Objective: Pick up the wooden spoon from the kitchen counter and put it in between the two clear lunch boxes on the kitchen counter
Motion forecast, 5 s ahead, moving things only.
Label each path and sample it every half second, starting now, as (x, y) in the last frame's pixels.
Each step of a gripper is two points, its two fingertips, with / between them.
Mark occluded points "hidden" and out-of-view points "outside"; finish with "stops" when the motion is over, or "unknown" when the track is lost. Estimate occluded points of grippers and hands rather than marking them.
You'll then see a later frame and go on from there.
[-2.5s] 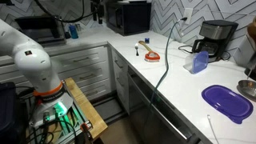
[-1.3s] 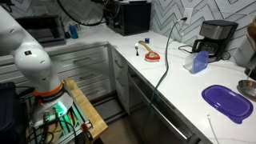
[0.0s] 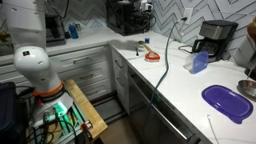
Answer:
gripper: (143, 34)/(133, 32) (145, 34)/(135, 33) (149, 38)/(139, 38) (148, 43)/(138, 43) (149, 45)/(140, 45) (150, 45)/(142, 45) (151, 46)/(146, 46) (150, 47)/(144, 47) (148, 48)/(142, 47) stops

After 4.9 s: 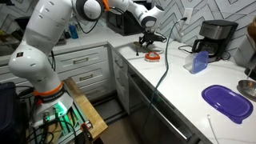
wooden spoon: (144, 47) (145, 45) (147, 42) (153, 31) (172, 19) (194, 14) (210, 19) (223, 28) (227, 35) (226, 41) (225, 58)
gripper: (146, 48)/(141, 48) (147, 47)/(144, 47) (149, 44)/(146, 44) (154, 31)/(151, 31) (174, 19)/(170, 19) (193, 15)/(189, 14) (215, 19)/(210, 18) (229, 27)/(223, 27) (230, 36)/(224, 36) (228, 42)/(223, 41) (230, 61)/(223, 60)

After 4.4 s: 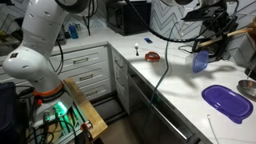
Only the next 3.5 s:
wooden spoon: (226, 37) (226, 56) (221, 61) (205, 71) (190, 77) (186, 82) (188, 84) (188, 84)
gripper: (229, 38)/(223, 38) (229, 59)/(223, 58) (224, 66)/(217, 64) (205, 75)/(199, 73) (189, 82)/(185, 79) (187, 86)/(183, 83) (194, 87)/(186, 81) (212, 70)/(195, 62)

